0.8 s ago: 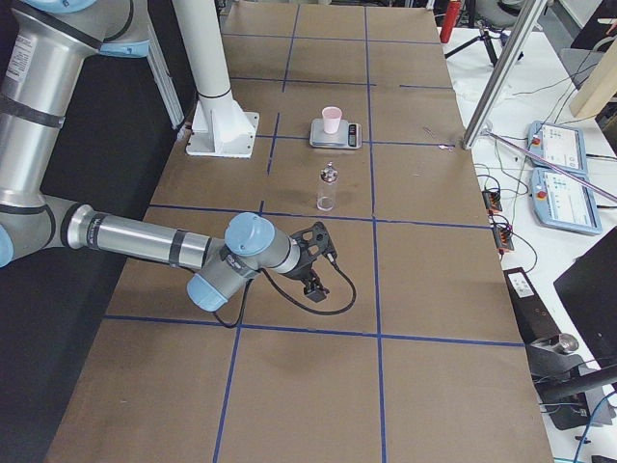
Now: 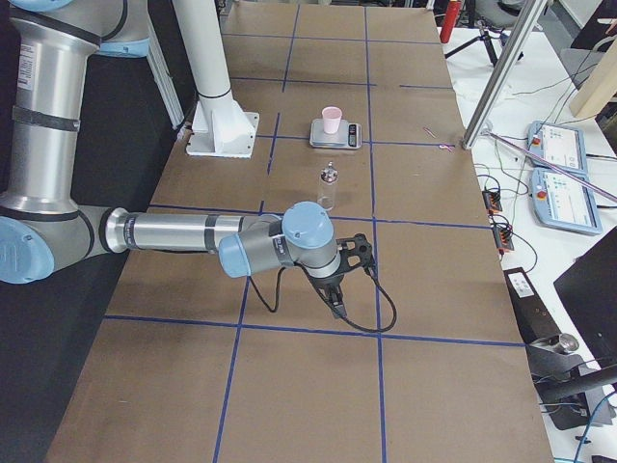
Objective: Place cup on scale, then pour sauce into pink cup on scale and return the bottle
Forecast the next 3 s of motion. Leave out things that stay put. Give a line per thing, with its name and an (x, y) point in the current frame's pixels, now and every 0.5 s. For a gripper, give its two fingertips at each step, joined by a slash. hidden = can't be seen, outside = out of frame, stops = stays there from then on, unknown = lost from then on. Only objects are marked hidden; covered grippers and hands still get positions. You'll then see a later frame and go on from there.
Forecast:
robot's right gripper: (330, 277)/(338, 310) (315, 288)/(315, 323) stops

